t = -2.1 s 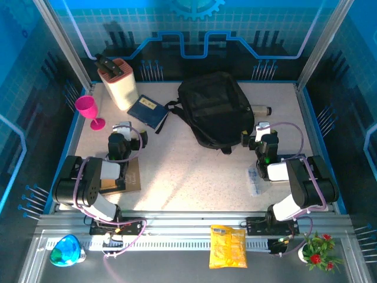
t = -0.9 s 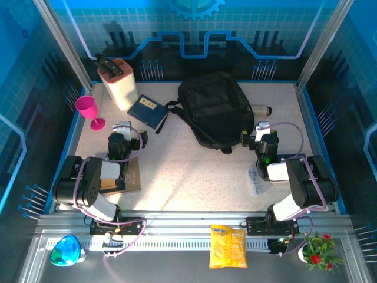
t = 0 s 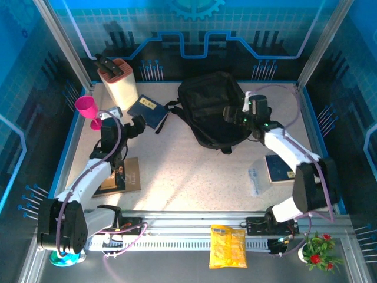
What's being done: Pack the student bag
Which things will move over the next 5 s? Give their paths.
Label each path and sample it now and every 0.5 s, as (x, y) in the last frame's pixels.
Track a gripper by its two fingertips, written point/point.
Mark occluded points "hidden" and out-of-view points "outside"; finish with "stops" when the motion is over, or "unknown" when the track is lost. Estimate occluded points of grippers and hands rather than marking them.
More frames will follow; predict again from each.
black backpack: (216, 111) (212, 115) (201, 139) (200, 141) (201, 141) (201, 141) (202, 141) (202, 141) (203, 141) (202, 137) (202, 132)
robot's left gripper: (121, 124)/(140, 118) (131, 135)/(148, 128) (131, 133)/(148, 125) (157, 141)/(171, 134) (201, 154)/(210, 151) (216, 158)/(223, 156) (218, 156)/(222, 155) (220, 154)/(224, 153) (223, 155)/(223, 155) (220, 152)/(220, 152) (202, 162)/(202, 162)
robot's right gripper: (228, 111)/(245, 112) (195, 137)/(209, 137) (163, 156)/(177, 154) (215, 137)/(230, 140) (229, 150)/(239, 155) (229, 150)/(236, 154) (230, 151)/(235, 154) (230, 152)/(235, 156) (231, 153)/(233, 154) (231, 148)/(232, 148) (232, 143)/(232, 143)

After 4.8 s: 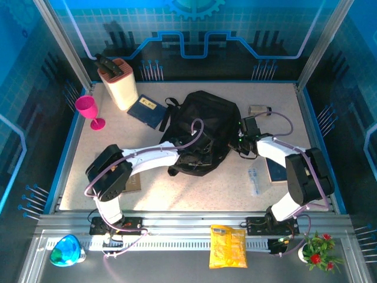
black backpack: (202, 133) (203, 132) (203, 132) (203, 132) (203, 132) (203, 131) (201, 129) (201, 126) (201, 126) (201, 126) (204, 123)
robot's left gripper: (208, 160)/(208, 160) (198, 162)/(202, 162) (209, 154)/(217, 157) (213, 155)/(220, 160) (215, 158)/(217, 159) (217, 156)/(217, 156) (210, 158)/(210, 158) (190, 163)/(190, 163) (184, 167)/(184, 167) (184, 167)/(184, 167) (171, 160)/(171, 160)
robot's right gripper: (231, 144)/(231, 144) (231, 143)/(232, 143) (231, 143)/(231, 143) (231, 143)/(231, 143) (231, 143)/(231, 143) (231, 143)/(231, 143) (229, 143)/(229, 143) (229, 139)/(229, 139) (222, 140)/(230, 145) (209, 155)/(217, 162) (219, 153)/(220, 154)

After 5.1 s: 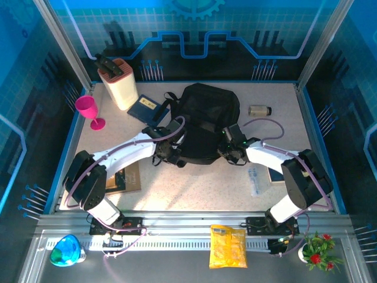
black backpack: (205, 123) (207, 120) (208, 120) (210, 121) (213, 121) (217, 119) (217, 120) (217, 121) (216, 122) (215, 123) (213, 123)
robot's left gripper: (171, 159)/(171, 159) (187, 160)/(187, 160) (187, 161)/(187, 161) (182, 160)/(183, 160) (189, 158)/(189, 158) (200, 155)/(201, 155) (205, 155)/(206, 155) (205, 156)/(205, 156) (196, 159)/(196, 159) (195, 156)/(195, 156) (204, 161)/(204, 161)
robot's right gripper: (222, 151)/(223, 152) (226, 138)/(236, 146) (211, 150)/(221, 162) (217, 155)/(219, 157) (232, 150)/(234, 152) (232, 147)/(241, 155) (222, 149)/(230, 161) (220, 150)/(224, 156) (223, 152)/(224, 153) stops

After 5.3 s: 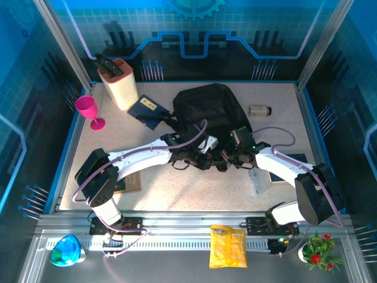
black backpack: (213, 124) (213, 123) (213, 123) (211, 123) (210, 124) (209, 127) (213, 128) (218, 130) stops
robot's left gripper: (210, 165)/(210, 165) (197, 162)/(197, 162) (198, 160)/(198, 160) (197, 162)/(197, 163) (192, 166)/(192, 166) (187, 166)/(187, 166) (185, 165)/(185, 165) (187, 164)/(188, 164) (191, 162)/(191, 162) (192, 162)/(192, 162) (187, 160)/(187, 160)
robot's right gripper: (224, 155)/(225, 156) (225, 154)/(226, 155) (226, 153)/(227, 154) (226, 144)/(235, 149) (202, 141)/(212, 141) (187, 150)/(195, 149) (194, 145)/(194, 145) (200, 139)/(208, 141) (213, 156)/(227, 168) (216, 157)/(225, 170) (225, 164)/(227, 165)

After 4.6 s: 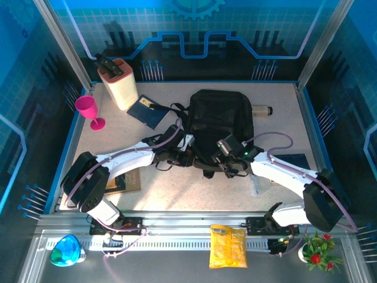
black backpack: (220, 130) (221, 129) (222, 126) (224, 124) (223, 123) (221, 120) stops
brown and black book: (116, 177) (116, 177) (116, 177) (116, 177) (116, 177) (116, 177) (119, 176) (136, 173) (152, 169) (159, 167) (159, 167)
robot's left gripper: (192, 162)/(192, 162) (187, 159)/(187, 159) (188, 151)/(188, 151) (189, 139)/(189, 139) (187, 129)/(187, 129) (158, 129)/(173, 127) (122, 166)/(139, 158) (134, 163)/(147, 157) (170, 166)/(183, 164) (136, 166)/(149, 157) (137, 178)/(146, 169)
robot's right gripper: (217, 159)/(225, 169) (226, 163)/(227, 164) (229, 158)/(230, 159) (235, 156)/(236, 157) (234, 154)/(235, 155) (224, 146)/(229, 150) (227, 136)/(245, 143) (228, 135)/(246, 141) (222, 133)/(240, 137) (178, 143)/(194, 139) (165, 159)/(173, 155)

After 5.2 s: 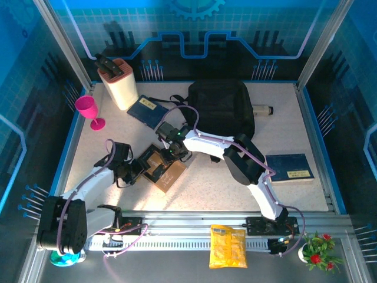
black backpack: (220, 117) (220, 117) (220, 117) (220, 117) (220, 117) (220, 117) (220, 117) (220, 117) (220, 117) (215, 116) (202, 116)
brown and black book: (159, 167) (160, 167) (162, 162) (163, 159) (167, 139) (173, 116) (180, 115) (193, 114) (238, 115) (246, 126) (240, 121)
dark blue notebook with yellow label: (148, 112) (148, 112) (148, 112) (148, 112) (148, 112) (148, 112) (148, 112) (148, 112) (148, 112) (146, 112) (140, 115)
robot's left gripper: (140, 176)/(148, 169) (143, 176)/(150, 168) (152, 163)/(156, 158) (156, 162)/(157, 160) (152, 135)/(153, 133) (165, 119)/(165, 117) (167, 118)/(167, 116) (168, 124)/(172, 116) (195, 123)/(205, 119) (196, 133)/(206, 132) (195, 138)/(205, 139)
robot's right gripper: (167, 161)/(174, 158) (167, 161)/(174, 159) (171, 158)/(176, 157) (174, 157)/(180, 156) (191, 133)/(204, 139) (185, 125)/(192, 138) (186, 120)/(188, 128) (202, 119)/(203, 121) (249, 124)/(251, 126) (252, 128)/(254, 130) (250, 124)/(252, 125)

